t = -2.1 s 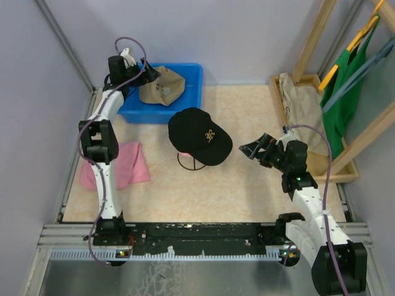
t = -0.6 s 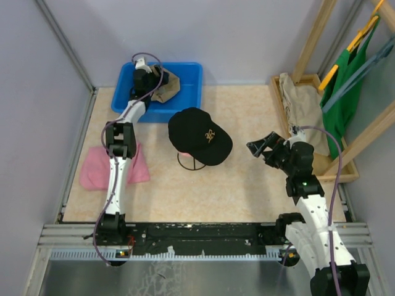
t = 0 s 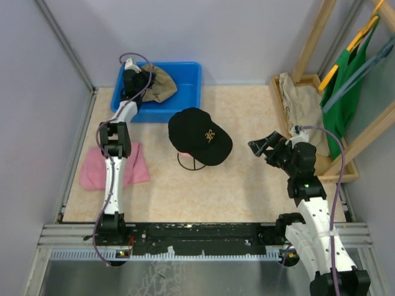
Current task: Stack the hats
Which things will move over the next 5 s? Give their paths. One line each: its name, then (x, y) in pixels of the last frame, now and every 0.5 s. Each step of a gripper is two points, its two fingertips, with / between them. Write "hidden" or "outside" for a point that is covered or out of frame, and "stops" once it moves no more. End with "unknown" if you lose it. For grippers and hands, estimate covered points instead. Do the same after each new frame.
tan baseball cap: (156, 83) (151, 91) (158, 70) (158, 75) (172, 98) (167, 121) (164, 127) (164, 129) (162, 131) (165, 126) (160, 119)
robot's left gripper: (153, 75)/(153, 75) (154, 79)/(154, 79) (146, 49)/(146, 49) (144, 45)/(144, 45) (163, 76)/(163, 76) (151, 95)/(151, 95) (147, 98)/(147, 98) (150, 98)/(150, 98) (150, 99)/(150, 99) (153, 99)/(153, 99) (154, 102)/(154, 102)
robot's right gripper: (250, 142)/(264, 150) (249, 140)/(262, 147) (246, 140)/(260, 143) (234, 132)/(244, 128) (229, 135)/(230, 127) (222, 145)/(216, 136) (203, 142)/(194, 134) (189, 130)/(180, 122) (178, 128)/(170, 121) (171, 131)/(167, 128) (176, 130)/(173, 128)

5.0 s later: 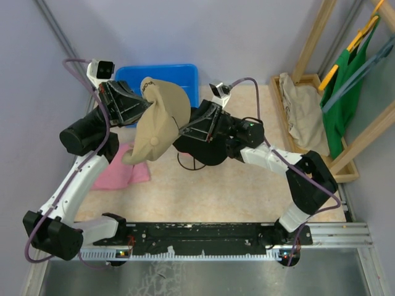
tan baseball cap: (160, 118) (164, 115) (177, 93) (186, 92) (191, 94) (195, 94) (193, 97) (189, 108) (194, 121) (199, 129) (198, 130)
robot's left gripper: (153, 102)/(153, 102) (146, 98)/(146, 98) (133, 104)/(134, 98) (149, 131)/(154, 124) (165, 132)/(168, 126) (170, 129)/(173, 124) (176, 128)/(177, 127) (177, 128)/(177, 128) (177, 129)/(177, 129) stops
robot's right gripper: (177, 130)/(175, 128) (192, 128)/(192, 128) (218, 113)/(218, 112) (211, 109)/(211, 109) (221, 106)/(221, 106) (221, 108)/(221, 108) (218, 110)/(218, 110) (213, 117)/(213, 117) (219, 130)/(219, 131) (225, 146)/(225, 146) (223, 144)/(223, 144)

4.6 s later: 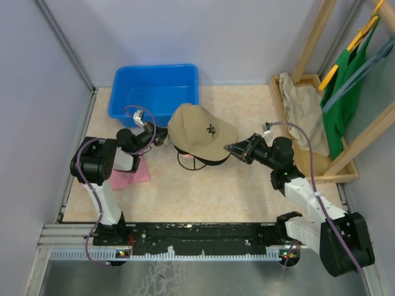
robot's left gripper: (177, 131)/(177, 131) (177, 132)/(177, 132) (177, 132)/(177, 132) (176, 134)/(176, 134) (176, 134)/(176, 134) (161, 131)/(162, 129) (153, 127)/(155, 124) (143, 132)/(148, 128) (143, 124)/(143, 124) (147, 117)/(147, 117) (130, 126)/(134, 124)
robot's right gripper: (226, 147)/(226, 147) (220, 141)/(220, 141) (223, 146)/(223, 146) (226, 149)/(226, 149) (226, 149)/(226, 149) (226, 148)/(227, 148) (232, 146)/(234, 149) (241, 148)/(248, 153) (245, 150)/(253, 154) (247, 153)/(256, 157) (247, 153)/(257, 157)

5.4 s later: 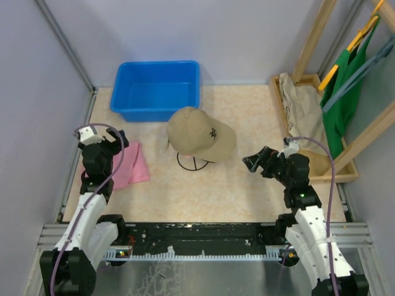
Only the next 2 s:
robot's left gripper: (104, 140)/(121, 131) (116, 153)/(134, 150) (123, 137)/(141, 138) (125, 139)/(143, 141) (125, 139)/(143, 141)
robot's right gripper: (244, 158)/(260, 162) (245, 163)/(261, 167) (258, 156)/(279, 157) (261, 149)/(282, 148) (268, 141)/(289, 144)

